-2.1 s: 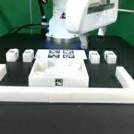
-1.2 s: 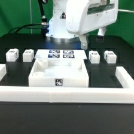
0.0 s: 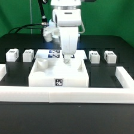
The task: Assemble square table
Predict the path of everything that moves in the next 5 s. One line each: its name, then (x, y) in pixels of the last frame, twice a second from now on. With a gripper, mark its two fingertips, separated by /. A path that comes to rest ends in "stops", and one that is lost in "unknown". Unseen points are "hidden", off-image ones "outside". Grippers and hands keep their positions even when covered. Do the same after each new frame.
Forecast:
white square tabletop: (59, 72) (59, 72) (60, 73) (61, 73) (62, 73) (75, 75) (88, 79) (95, 79) stops
gripper: (66, 63)/(64, 56) (61, 65)/(60, 58) (57, 67)/(56, 61) (56, 65)/(56, 64) (56, 65)/(56, 64) (70, 67)/(70, 66) (82, 70)/(82, 70) (87, 70)/(87, 70) (87, 73)/(86, 67) (87, 74)/(85, 66) (87, 74)/(86, 66)

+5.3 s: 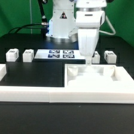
white table leg: (110, 57) (110, 57) (110, 57) (110, 57) (110, 57) (110, 57) (110, 57) (110, 57) (111, 57) (112, 57) (112, 54)
gripper: (89, 64)/(91, 58) (105, 53)/(117, 48) (102, 56)/(118, 53) (112, 53)/(129, 51) (110, 52)/(127, 52) (107, 50)/(123, 50) (106, 52)/(122, 53) (107, 55)/(123, 55) (108, 56)/(121, 56) (110, 56)/(118, 56) (109, 54)/(117, 53)

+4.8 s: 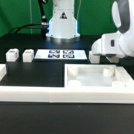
white table leg: (112, 57) (112, 47) (112, 36) (115, 33) (118, 29) (121, 25) (121, 34) (124, 54) (123, 61) (122, 68) (121, 71)
gripper: (110, 56)/(118, 56) (108, 36)/(116, 36) (108, 35)/(117, 35) (112, 27)/(122, 26) (113, 29)/(123, 28) (115, 17)/(127, 16) (113, 19)/(125, 18) (117, 46)/(129, 45) (117, 53)/(128, 52) (115, 60)/(126, 59) (115, 63)/(126, 62)

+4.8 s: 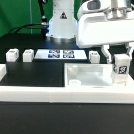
gripper: (114, 63)/(125, 62) (115, 63)/(126, 62) (108, 64)/(132, 61) (108, 64)/(132, 61) (108, 63)/(133, 60) (109, 59)/outside (106, 59)/(132, 57) (107, 65)/(132, 63) (112, 65)/(127, 64) (114, 64)/(126, 65) (118, 64)/(128, 67)

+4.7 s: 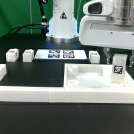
white table leg: (119, 71) (120, 71) (122, 71) (124, 71) (124, 71) (123, 71) (122, 71) stops
gripper: (114, 64)/(126, 65) (119, 64)/(128, 68) (121, 64)/(126, 68) (114, 63)/outside (111, 65)/outside (115, 66)/(132, 67) (118, 66)/(129, 68) (122, 67)/(128, 70) (124, 67)/(127, 71) (116, 66)/outside (108, 67)/outside

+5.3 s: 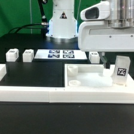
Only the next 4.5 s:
gripper: (110, 68)/(133, 69) (114, 68)/(126, 69) (117, 67)/(121, 71) (116, 66)/(122, 73) (108, 67)/(131, 72) (108, 68)/outside (115, 68)/(127, 69) (116, 67)/(124, 70) (121, 67)/(122, 71) (116, 66)/(130, 72)

